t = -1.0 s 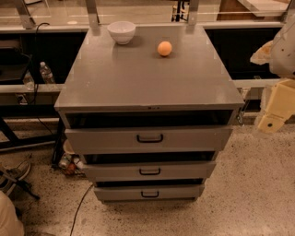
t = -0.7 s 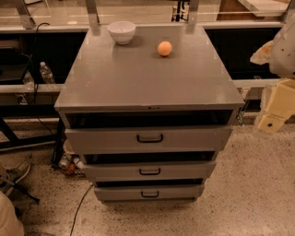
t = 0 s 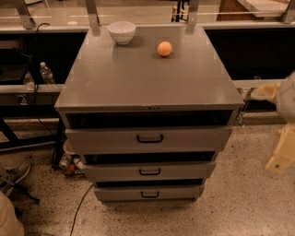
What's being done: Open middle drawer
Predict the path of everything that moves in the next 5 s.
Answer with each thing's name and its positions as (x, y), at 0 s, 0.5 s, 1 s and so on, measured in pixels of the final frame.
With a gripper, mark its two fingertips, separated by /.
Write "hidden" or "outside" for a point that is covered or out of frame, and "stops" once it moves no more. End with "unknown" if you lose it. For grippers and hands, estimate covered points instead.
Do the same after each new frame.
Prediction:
robot gripper: (251, 94)/(270, 173) (237, 129)/(262, 206) (228, 147)/(252, 222) (219, 155)/(243, 226) (207, 164)/(225, 227) (197, 170)/(211, 227) (193, 169)/(202, 223) (189, 165)/(198, 218) (185, 162)/(193, 213) (181, 161)/(187, 209) (178, 158)/(182, 205)

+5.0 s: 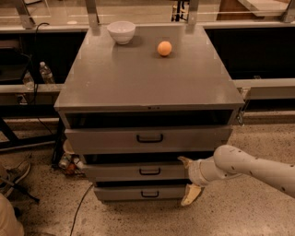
gray drawer with black handle: (149, 170) (149, 170) (149, 170) (149, 173) (149, 176) (149, 178) (150, 178) (150, 179) (150, 181) (150, 188) (150, 191)
robot gripper: (178, 158)/(182, 205) (174, 156)/(178, 201) (170, 155)/(173, 199) (172, 164)/(174, 195) (175, 173)/(175, 192) (176, 179)/(176, 189) (177, 180)/(177, 189) (178, 183)/(179, 191) (180, 185)/(181, 193) (186, 199)/(186, 210) (189, 200)/(190, 221)

